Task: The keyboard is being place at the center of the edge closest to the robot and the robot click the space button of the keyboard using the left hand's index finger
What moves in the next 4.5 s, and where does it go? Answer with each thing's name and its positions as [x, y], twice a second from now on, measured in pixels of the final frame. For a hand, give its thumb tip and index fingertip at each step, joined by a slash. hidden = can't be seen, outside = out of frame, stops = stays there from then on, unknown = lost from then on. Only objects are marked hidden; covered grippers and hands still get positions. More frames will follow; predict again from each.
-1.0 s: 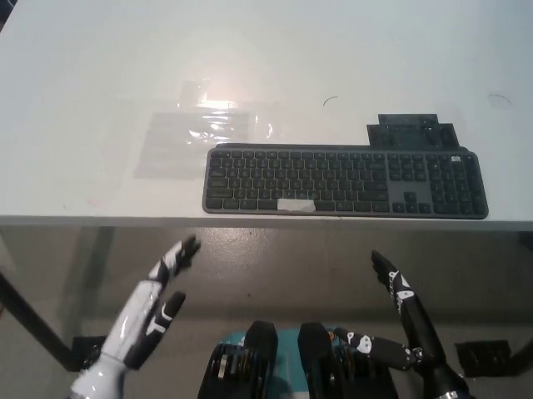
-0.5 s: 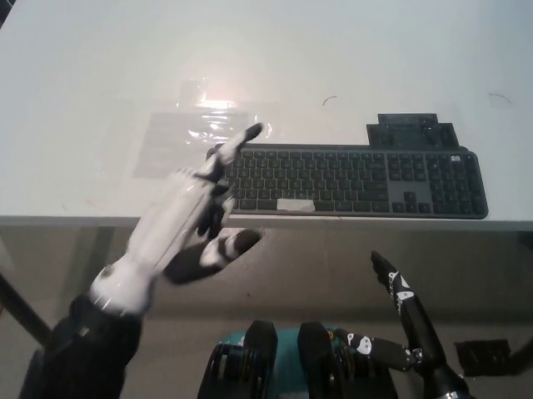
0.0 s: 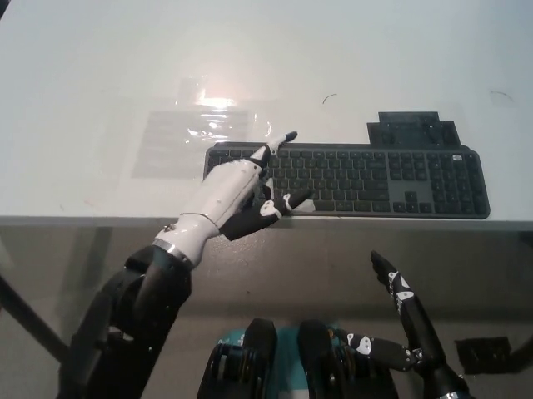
left robot hand: [311, 193]/[296, 134] [313, 219]/[295, 175] [315, 240]/[298, 199] [316, 248]/[299, 206] [320, 262]/[304, 214] [302, 297]/[298, 220] [203, 323]/[216, 251] [202, 314]/[203, 282] [194, 312]/[192, 278] [194, 312]/[192, 278]
right robot hand: [336, 331]/[374, 253] [336, 330]/[374, 250] [335, 330]/[373, 250] [335, 330]/[372, 249] [335, 329]/[372, 249] [335, 333]/[372, 253] [336, 335]/[372, 255] [334, 347]/[370, 264] stops

